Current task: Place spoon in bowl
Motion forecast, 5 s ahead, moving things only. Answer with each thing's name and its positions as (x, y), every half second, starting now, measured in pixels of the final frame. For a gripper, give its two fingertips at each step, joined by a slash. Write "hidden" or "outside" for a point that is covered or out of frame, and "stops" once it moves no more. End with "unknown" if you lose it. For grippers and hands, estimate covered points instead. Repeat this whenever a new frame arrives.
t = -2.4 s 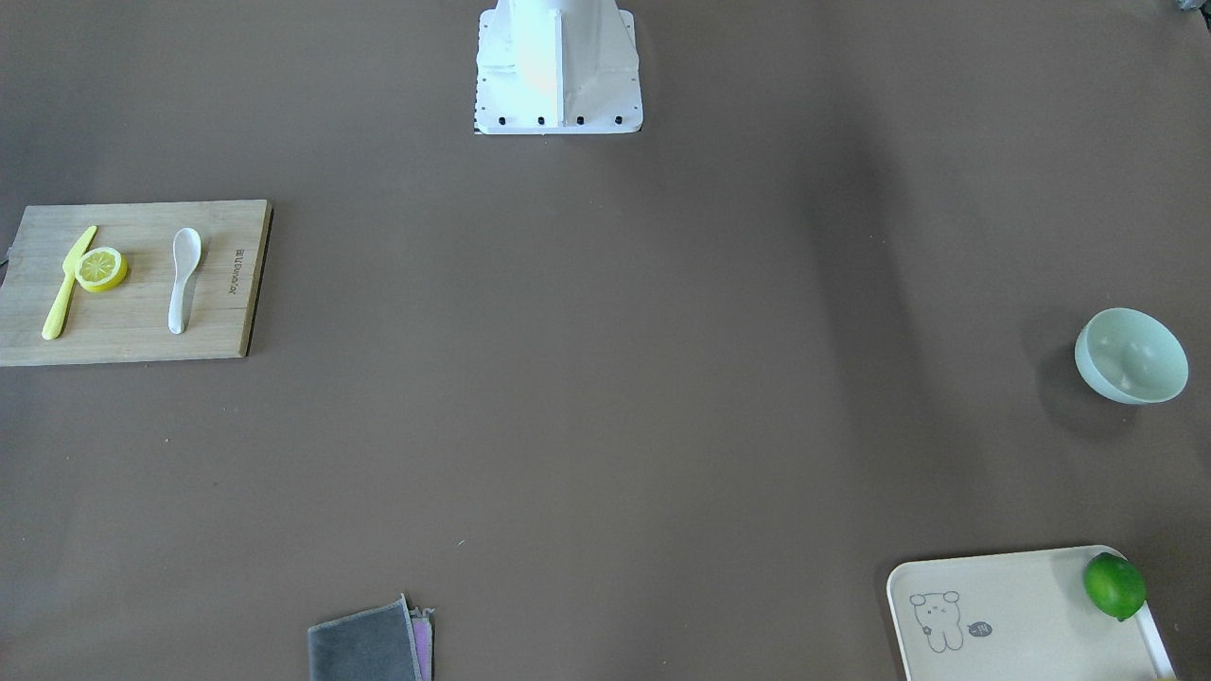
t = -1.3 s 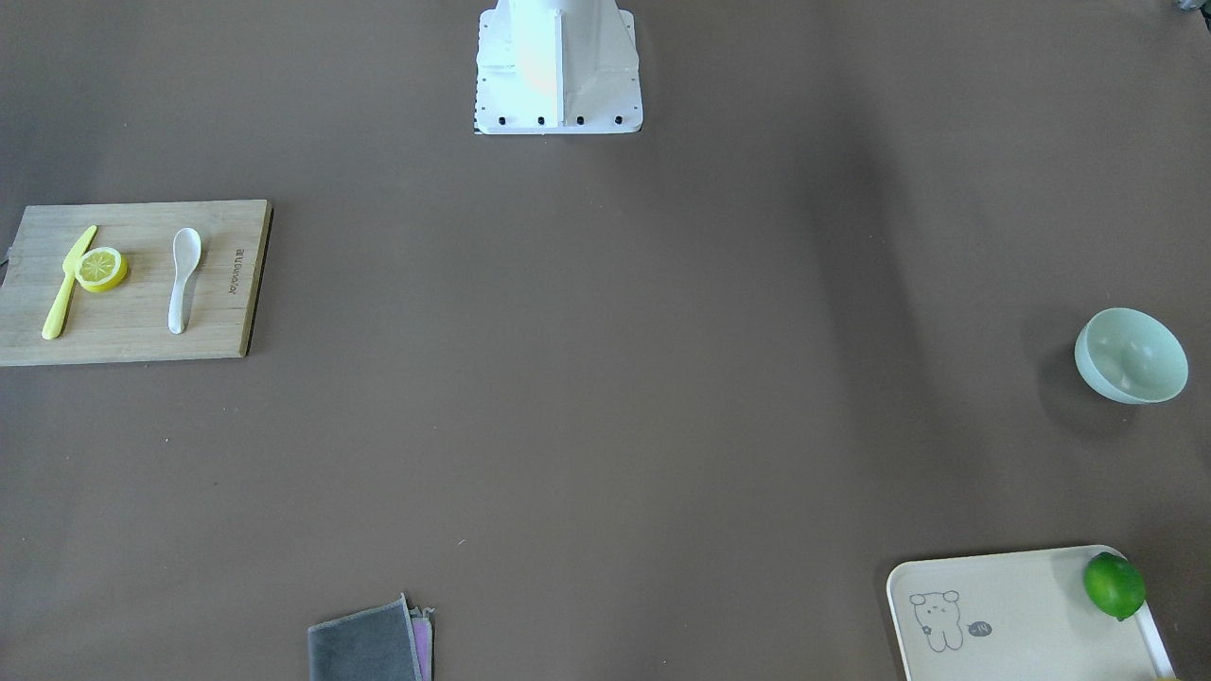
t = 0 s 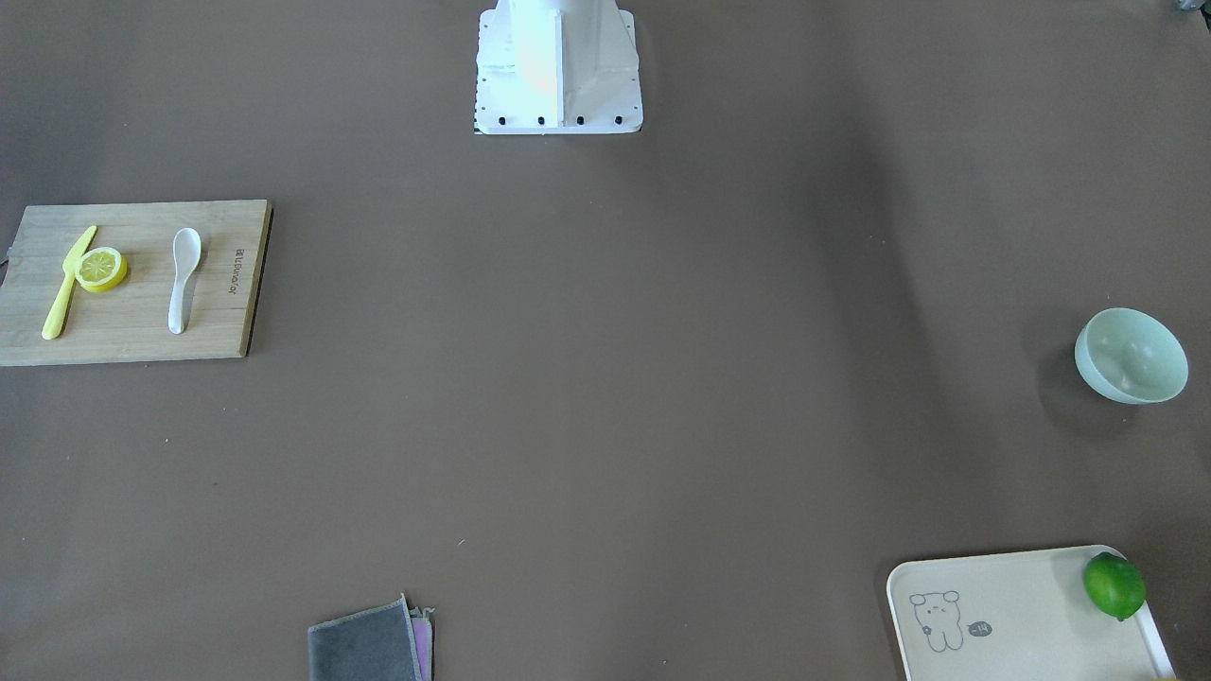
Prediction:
pale green bowl: (1132, 356) (1132, 356) (1132, 356) (1132, 356) (1132, 356) (1132, 356) (1129, 356) (1102, 356) (1023, 386) (860, 386) (706, 370)
robot's left gripper: outside outside outside outside/(1164, 334) (1205, 343)/(1146, 335) (1197, 341)/(1139, 333) (1171, 340)/(1138, 336) (1139, 355)/(1136, 355) (1081, 382)/(1079, 382) (893, 394)/(890, 394) (726, 340)/(723, 341)
robot's right gripper: outside outside outside outside outside outside outside outside outside outside (74, 306)/(1, 312)

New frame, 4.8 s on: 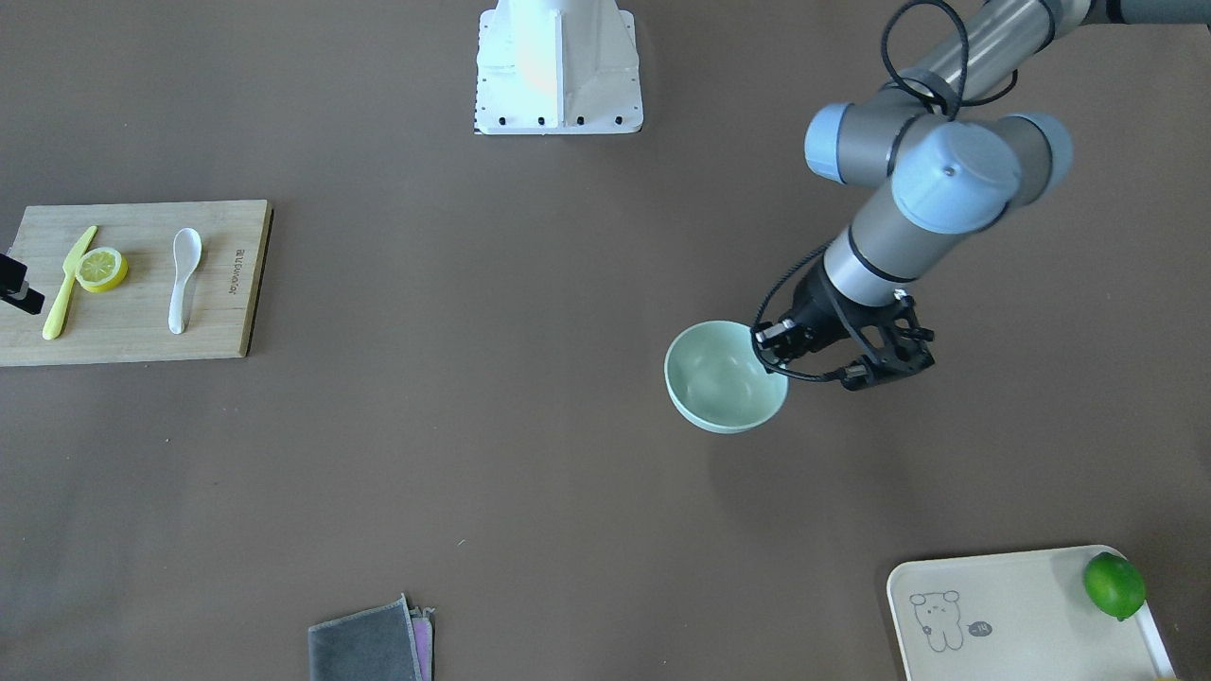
pale green bowl: (727, 376) (666, 356) (606, 336) (581, 329) stops
white spoon: (184, 276) (184, 276) (184, 276) (184, 276) (184, 276) (184, 276) (184, 276) (184, 276) (185, 274) (194, 273) (238, 291)
robot's left gripper: (770, 365)/(767, 366) (667, 314)/(664, 315) (636, 314)/(633, 315) (627, 320)/(624, 320) (640, 303)/(593, 308) (658, 306)/(592, 313) (661, 310)/(595, 315) (666, 313)/(599, 318) (670, 315)/(603, 320) (692, 328)/(624, 333) (737, 363)/(667, 362)
robot's right gripper: (44, 305)/outside (117, 304)/(44, 308) (168, 295)/(97, 300) (190, 287)/(119, 293) (197, 289)/(125, 295) (205, 297)/(135, 302) (213, 295)/(147, 302) (208, 296)/(162, 301) (199, 300)/(186, 302) (202, 295)/(189, 297) (220, 317)/(206, 321)

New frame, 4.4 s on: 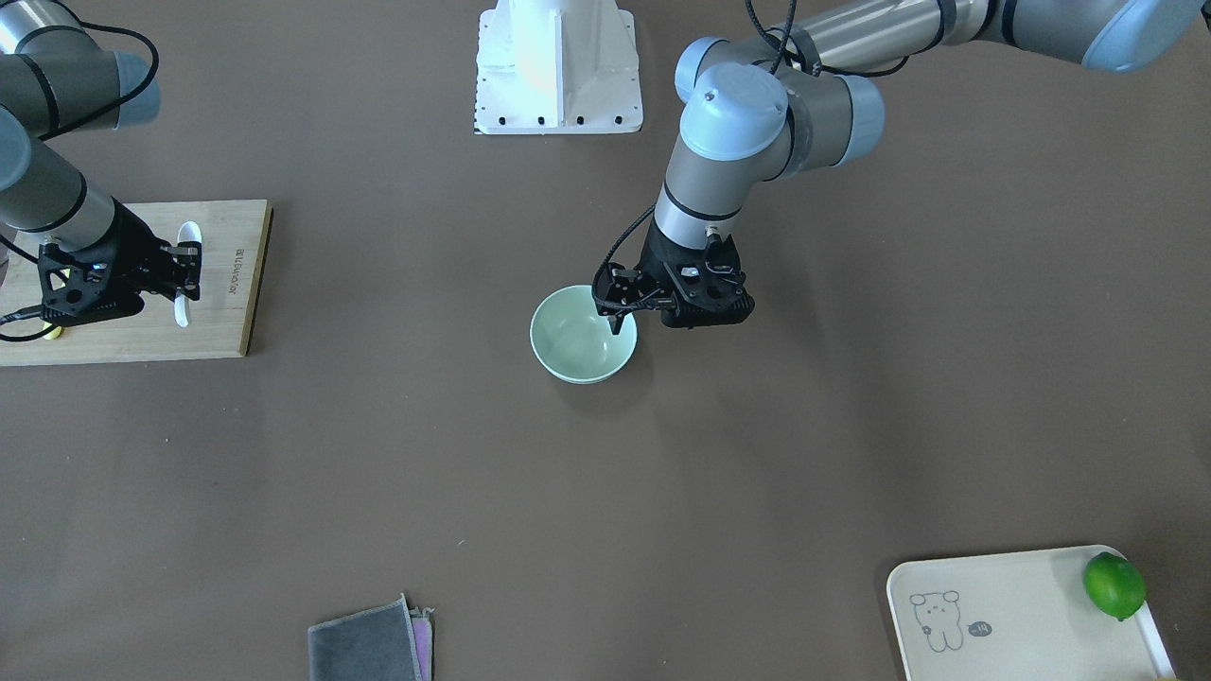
white spoon: (187, 270) (231, 288) (275, 306) (368, 324) (469, 342) (555, 357) (569, 351) (583, 345) (590, 346) (589, 353) (588, 359)
robot's left gripper: (684, 324)/(616, 329) (730, 359)/(660, 359) (810, 393)/(740, 392) (925, 401)/(854, 396) (987, 385)/(916, 378) (1003, 379)/(932, 372) (1002, 380)/(931, 373) (1002, 381)/(931, 374) (1000, 382)/(929, 375) (1001, 383)/(929, 376) (1049, 385)/(974, 373)
robot's right gripper: (203, 294)/(190, 296) (213, 314)/(199, 318) (274, 330)/(259, 334) (415, 336)/(400, 339) (524, 348)/(509, 349) (566, 388)/(552, 388) (582, 378)/(568, 379) (600, 364)/(586, 365) (604, 364)/(589, 365) (578, 366)/(509, 374) (414, 413)/(333, 425)

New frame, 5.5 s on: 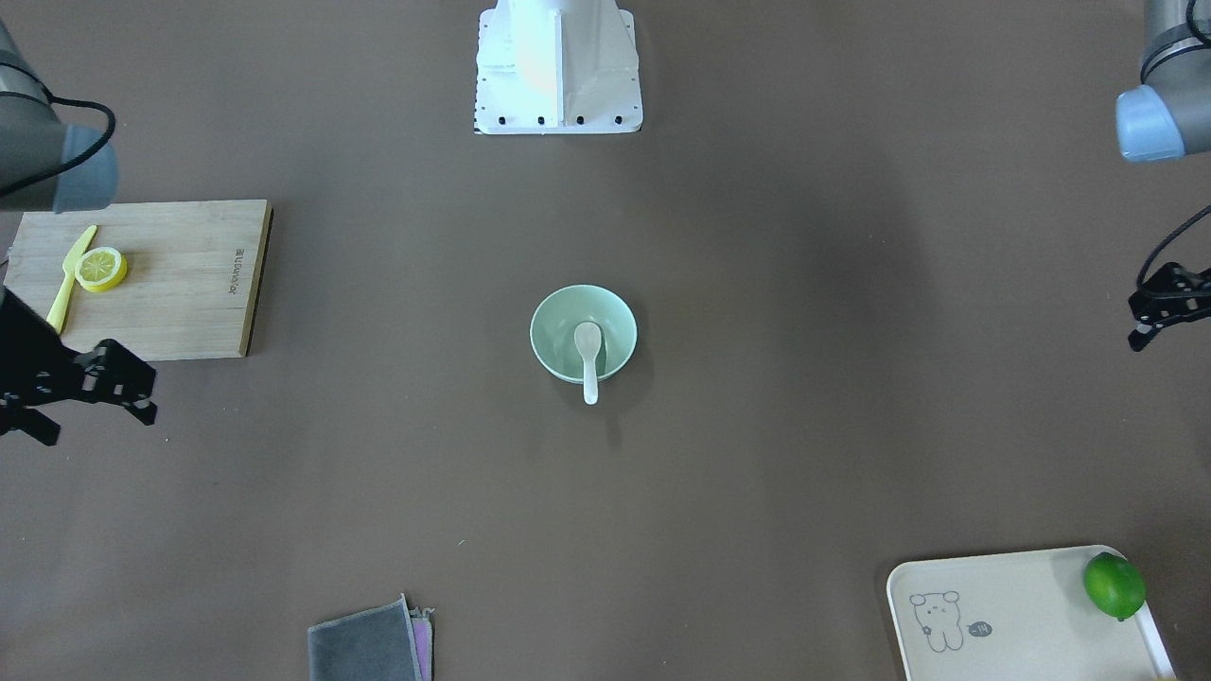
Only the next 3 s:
robot's left gripper: outside/(1132, 348) outside outside outside outside outside outside
robot's right gripper: (162, 419)/(74, 437) outside outside outside outside outside outside

